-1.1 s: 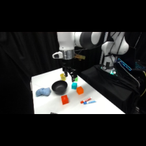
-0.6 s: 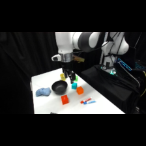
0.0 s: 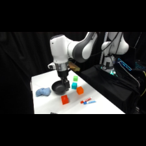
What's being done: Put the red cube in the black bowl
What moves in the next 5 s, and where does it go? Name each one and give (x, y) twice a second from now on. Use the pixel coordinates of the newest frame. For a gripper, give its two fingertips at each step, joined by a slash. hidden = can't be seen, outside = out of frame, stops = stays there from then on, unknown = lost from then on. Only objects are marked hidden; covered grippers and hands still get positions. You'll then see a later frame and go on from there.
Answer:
red cube: (65, 100) (65, 100) (65, 100) (65, 100) (65, 100) (65, 99) (64, 96) (64, 92) (64, 88) (62, 86) (61, 84)
gripper: (64, 83)/(67, 90) (63, 89)/(66, 97) (63, 93)/(66, 101) (64, 94)/(65, 102) (64, 95)/(66, 104) (64, 97)/(65, 103) (64, 97)/(65, 101) (65, 93)/(67, 97) (64, 87)/(65, 92) (59, 80)/(59, 84) (58, 77)/(57, 80)

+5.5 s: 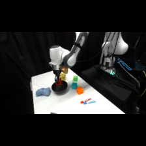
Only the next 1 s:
red cube: (59, 82) (60, 85) (61, 87)

